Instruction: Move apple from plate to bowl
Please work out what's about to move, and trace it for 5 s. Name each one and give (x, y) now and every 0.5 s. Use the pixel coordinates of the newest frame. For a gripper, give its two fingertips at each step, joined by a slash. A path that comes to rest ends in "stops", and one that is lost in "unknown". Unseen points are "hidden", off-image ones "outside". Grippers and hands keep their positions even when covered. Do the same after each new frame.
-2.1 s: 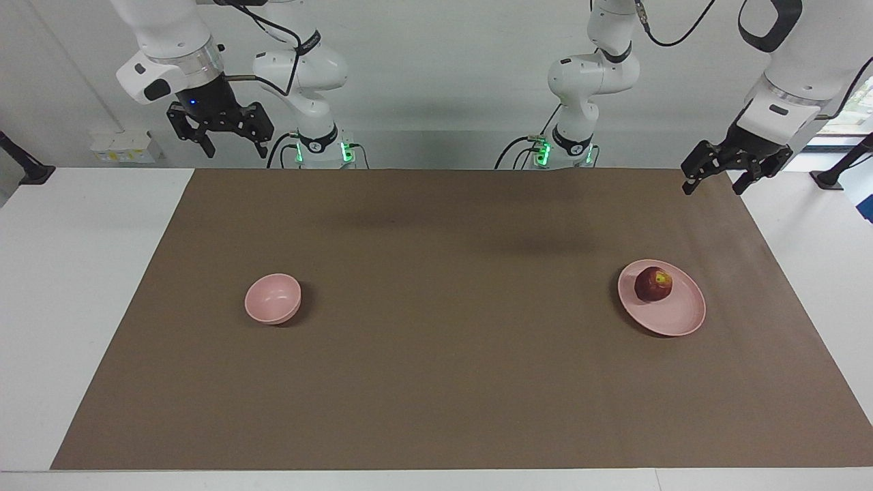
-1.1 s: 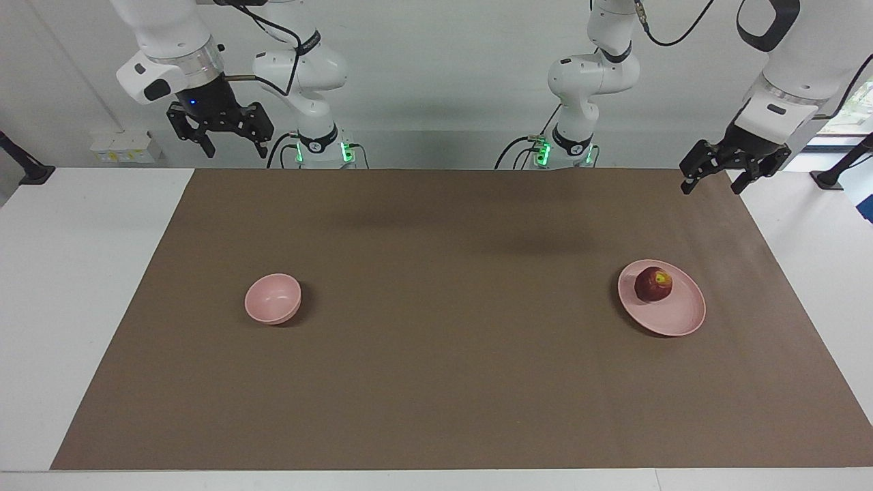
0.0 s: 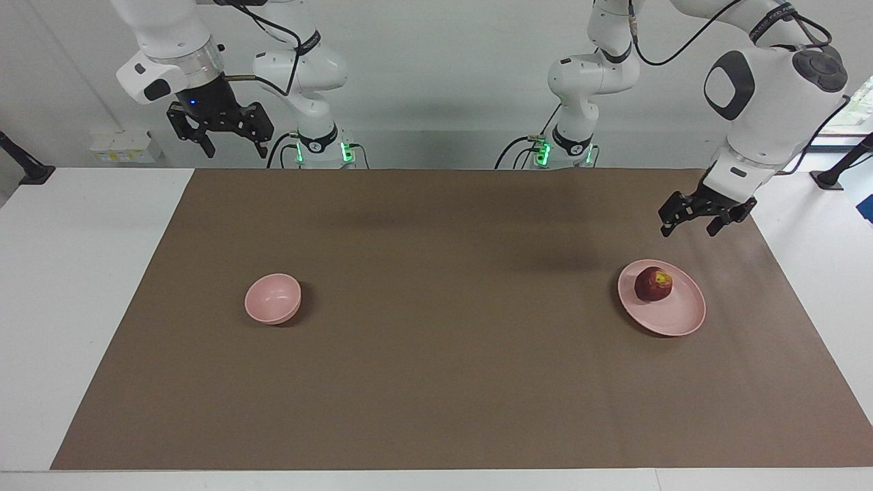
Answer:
dark red apple: (653, 284) (653, 284) (653, 284) (653, 284) (653, 283) (655, 280) (663, 271) (687, 249) (666, 209) (599, 192) (523, 174)
robot's left gripper: (666, 235)/(708, 234) (656, 257)/(697, 256) (643, 282)/(680, 281) (642, 287)/(679, 288) (634, 290)/(671, 292) (637, 288)/(665, 290) (650, 280)/(678, 283) (675, 257)/(706, 259) (657, 219)/(684, 216) (594, 203)/(614, 198) (517, 188)/(532, 180)
robot's right gripper: (214, 153)/(262, 154) (214, 153)/(262, 154) (214, 153)/(262, 154) (214, 153)/(262, 154) (214, 153)/(263, 154) (214, 154)/(263, 154) (229, 162)/(275, 157) (256, 178)/(294, 167) (285, 204)/(319, 191) (333, 222)/(360, 208) (380, 206)/(400, 194)

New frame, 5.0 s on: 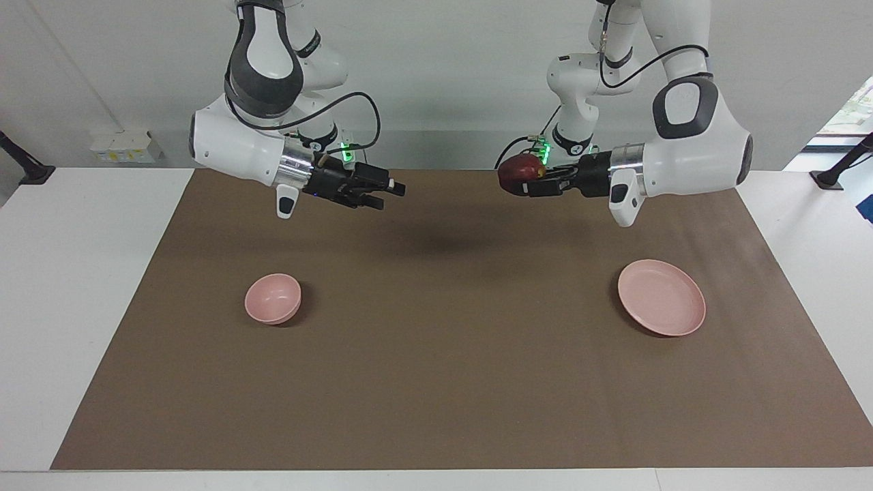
dark red apple: (520, 173) (481, 176) (450, 172) (430, 174) (416, 173) (413, 174) (410, 181) (384, 206) (354, 229) (307, 258) (272, 291)
robot's left gripper: (515, 188)/(530, 180) (476, 192)/(485, 180) (444, 190)/(452, 171) (421, 196)/(428, 176) (407, 189)/(414, 169) (407, 189)/(415, 165) (423, 189)/(440, 170) (464, 187)/(490, 174) (495, 203)/(526, 196) (544, 212)/(576, 208) (620, 222)/(657, 219)
robot's right gripper: (382, 205)/(402, 193) (400, 188)/(414, 173) (412, 185)/(427, 170) (414, 183)/(428, 168) (415, 181)/(428, 166) (416, 182)/(429, 169) (413, 186)/(429, 173) (377, 217)/(400, 209) (345, 233)/(376, 228) (289, 265)/(325, 259) (252, 297)/(289, 293)

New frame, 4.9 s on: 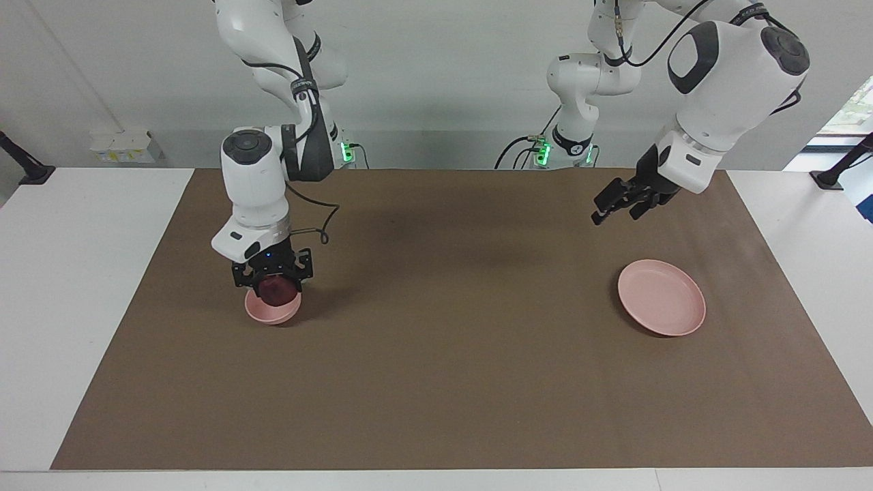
dark red apple: (277, 288) (259, 297) (263, 299) (268, 298) (274, 297) stops
robot's left gripper: (598, 221)/(633, 216) (679, 209)/(722, 207) (690, 176)/(739, 176) (684, 168)/(732, 169) stops
robot's right gripper: (259, 294)/(297, 290) (241, 303)/(278, 300) (245, 305)/(281, 301) (251, 303)/(285, 300) (257, 302)/(291, 299) (255, 301)/(296, 297) (246, 293)/(289, 290) (222, 239)/(270, 240) (197, 168)/(249, 171) (191, 140)/(242, 142) (193, 143)/(244, 144)

